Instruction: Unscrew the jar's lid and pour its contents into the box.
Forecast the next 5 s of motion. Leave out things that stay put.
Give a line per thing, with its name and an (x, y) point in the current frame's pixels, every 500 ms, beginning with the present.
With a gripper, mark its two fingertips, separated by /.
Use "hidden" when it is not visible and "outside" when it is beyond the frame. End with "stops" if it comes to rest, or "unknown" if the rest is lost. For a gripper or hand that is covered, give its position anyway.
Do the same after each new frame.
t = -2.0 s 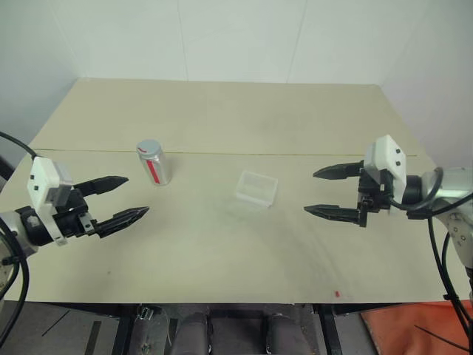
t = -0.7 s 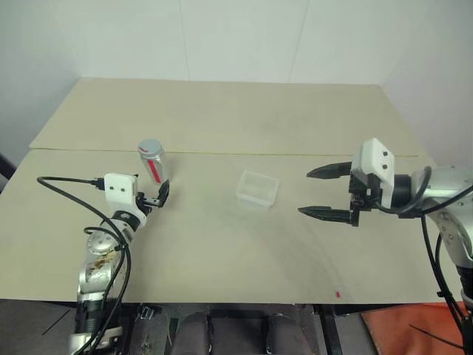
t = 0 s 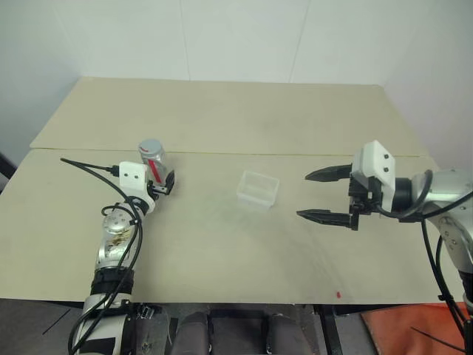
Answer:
silver jar with red stripe: (155, 164) (155, 164) (166, 169) (183, 177) (200, 184) (203, 184) (207, 189) (209, 210) (191, 201) (198, 174) (202, 171)
grey lid with red mark: (149, 147) (149, 147) (161, 151) (180, 156) (198, 161) (201, 161) (205, 166) (209, 186) (188, 176) (195, 152) (200, 150)
left gripper: (143, 168)/(174, 170) (146, 164)/(176, 166) (161, 168)/(187, 175) (182, 172)/(202, 187) (202, 177)/(216, 199) (205, 177)/(218, 200) (211, 183)/(222, 209) (213, 201)/(221, 234) (195, 190)/(206, 219) (200, 167)/(217, 186) (202, 164)/(220, 184)
right gripper: (305, 178)/(296, 212) (305, 178)/(296, 213) (280, 169)/(269, 203) (242, 154)/(227, 186) (205, 139)/(185, 169) (191, 145)/(179, 166) (191, 149)/(186, 175) (190, 170)/(201, 202) (206, 151)/(205, 187) (212, 137)/(190, 166) (203, 133)/(177, 157)

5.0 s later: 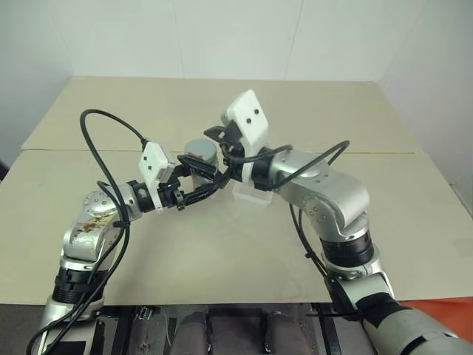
silver jar with red stripe: (202, 171) (202, 171) (215, 199) (219, 210) (209, 189) (200, 163) (205, 155) (205, 160) (204, 181) (198, 175) (193, 169)
grey lid with red mark: (200, 150) (200, 152) (216, 177) (222, 187) (208, 164) (197, 140) (203, 135) (203, 139) (202, 158) (196, 152) (190, 147)
left gripper: (202, 164)/(220, 184) (202, 165)/(220, 185) (217, 192)/(228, 219) (221, 199)/(230, 233) (211, 180)/(223, 209) (200, 157)/(218, 176) (205, 150)/(222, 168) (205, 155)/(221, 175) (207, 174)/(220, 198) (201, 168)/(216, 190) (195, 161)/(212, 183)
right gripper: (203, 132)/(177, 157) (194, 138)/(175, 158) (197, 163)/(194, 192) (200, 177)/(212, 214) (211, 149)/(207, 195) (226, 119)/(205, 148) (215, 119)/(188, 141) (203, 127)/(185, 147) (200, 143)/(190, 171) (215, 141)/(203, 170) (230, 138)/(216, 168)

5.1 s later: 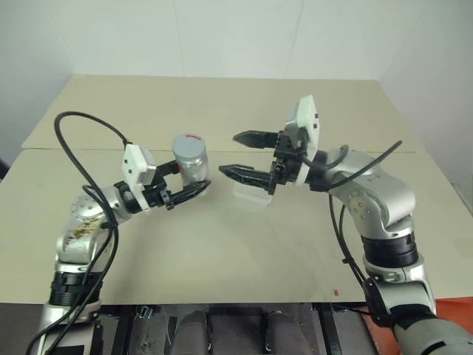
silver jar with red stripe: (192, 168) (194, 158) (198, 158) (197, 159) (196, 159) (194, 159) (192, 159) (188, 156) (193, 158) stops
grey lid with red mark: (188, 146) (190, 137) (195, 138) (195, 139) (194, 138) (192, 138) (190, 138) (184, 135) (189, 136) stops
left gripper: (194, 160)/(211, 181) (190, 152)/(210, 166) (192, 154)/(212, 167) (192, 154)/(212, 168) (191, 154)/(210, 168) (189, 154)/(209, 168) (187, 153)/(207, 167) (186, 150)/(206, 164) (189, 153)/(210, 167) (193, 153)/(213, 167) (193, 153)/(213, 167)
right gripper: (233, 138)/(219, 168) (225, 123)/(200, 145) (208, 123)/(180, 142) (207, 123)/(179, 142) (210, 124)/(182, 145) (213, 126)/(185, 147) (216, 127)/(188, 148) (218, 123)/(192, 147) (203, 118)/(175, 143) (200, 119)/(173, 142) (208, 120)/(180, 142)

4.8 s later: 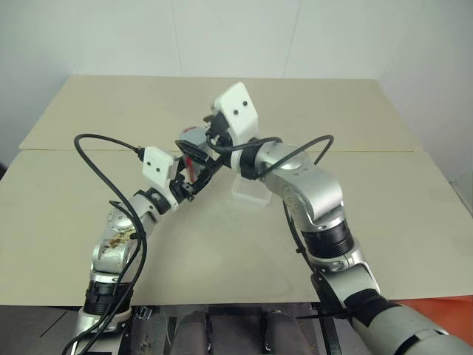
right gripper: (202, 119)/(175, 141) (215, 121)/(188, 142) (228, 122)/(201, 144) (230, 124)/(204, 145) (214, 121)/(187, 143) (200, 118)/(172, 141) (204, 119)/(177, 142) (208, 120)/(181, 145) (214, 122)/(188, 147) (220, 127)/(195, 153) (204, 124)/(180, 149)

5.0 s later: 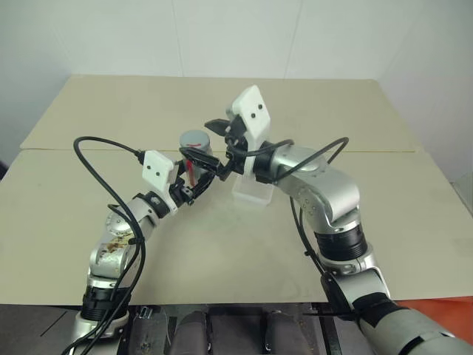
silver jar with red stripe: (198, 162) (198, 162) (197, 163) (201, 175) (202, 169) (201, 154) (201, 139) (220, 133) (245, 138) (263, 147) (218, 133)
grey lid with red mark: (194, 141) (194, 141) (194, 141) (230, 126) (272, 138) (291, 161) (311, 184) (317, 190) (320, 192) (321, 193) (316, 189)
left gripper: (194, 157)/(214, 172) (193, 157)/(214, 172) (193, 158)/(214, 173) (199, 168)/(218, 186) (200, 163)/(217, 182) (199, 148)/(216, 169) (199, 134)/(216, 156) (221, 123)/(235, 143) (250, 127)/(261, 139) (266, 134)/(277, 135) (214, 132)/(231, 149)
right gripper: (204, 124)/(180, 149) (197, 127)/(177, 148) (192, 129)/(174, 147) (228, 113)/(210, 131) (272, 127)/(253, 141) (294, 150)/(272, 162) (316, 173)/(292, 183) (320, 171)/(297, 187) (319, 168)/(301, 189) (317, 167)/(303, 192) (314, 168)/(299, 191)

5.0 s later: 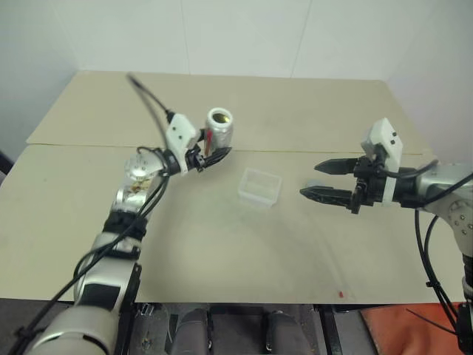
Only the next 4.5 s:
silver jar with red stripe: (218, 133) (244, 118) (273, 141) (265, 141) (229, 136) (213, 160) (211, 165) stops
left gripper: (214, 132)/(231, 149) (238, 110)/(252, 103) (279, 131)/(288, 132) (268, 131)/(280, 128) (222, 132)/(239, 143) (207, 156)/(226, 167) (202, 164)/(229, 172) (193, 174)/(218, 189) (153, 149)/(167, 181) (152, 153)/(160, 188)
right gripper: (314, 168)/(299, 191) (308, 166)/(294, 190) (311, 164)/(296, 187) (315, 164)/(299, 185) (314, 165)/(299, 184) (311, 166)/(296, 185) (307, 166)/(292, 185) (308, 169)/(294, 189) (324, 172)/(309, 194) (338, 180)/(323, 204)

